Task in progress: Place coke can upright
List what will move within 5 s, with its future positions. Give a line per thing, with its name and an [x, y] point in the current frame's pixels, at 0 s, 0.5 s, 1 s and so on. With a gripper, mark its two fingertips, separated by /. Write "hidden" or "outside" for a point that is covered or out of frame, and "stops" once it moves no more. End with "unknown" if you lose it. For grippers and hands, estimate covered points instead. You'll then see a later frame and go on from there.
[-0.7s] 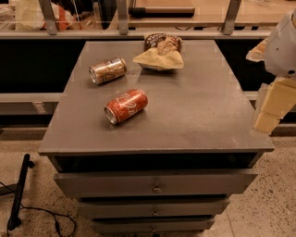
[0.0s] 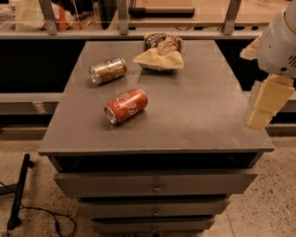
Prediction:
red Coca-Cola can: [126, 106] [126, 106] [126, 106] [126, 106] [126, 106] [126, 106] [126, 106] [127, 107] [129, 107] [132, 107] [135, 102]
robot gripper: [253, 130]/[241, 56] [230, 125]/[209, 53] [208, 121]/[176, 51] [188, 121]/[153, 59] [169, 121]/[131, 66] [154, 125]/[112, 76] [150, 131]/[106, 85] [145, 133]/[105, 91] [137, 127]/[110, 98] [132, 123]/[114, 102] [135, 116]/[117, 94]

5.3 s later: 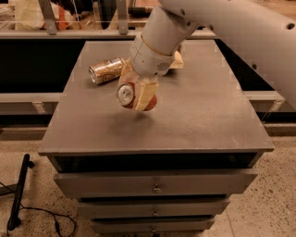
red Coca-Cola can: [137, 96] [143, 89] [148, 85] [151, 86] [151, 88] [150, 89] [149, 91] [149, 91] [150, 93] stops
robot gripper: [137, 109]/[120, 87] [139, 97]/[128, 76] [140, 87]/[134, 69] [142, 85]/[141, 69] [142, 87]/[142, 72] [142, 89]/[143, 74] [141, 91]/[142, 75] [140, 92]/[142, 76] [142, 93]/[143, 77] [144, 103]/[155, 71] [149, 107]/[161, 69]

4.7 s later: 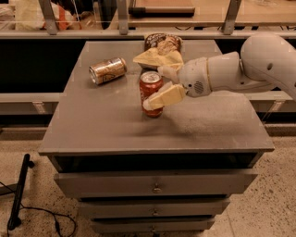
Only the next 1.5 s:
robot gripper: [145, 106]/[159, 69] [151, 108]/[162, 69] [157, 110]/[165, 68] [161, 111]/[167, 67]

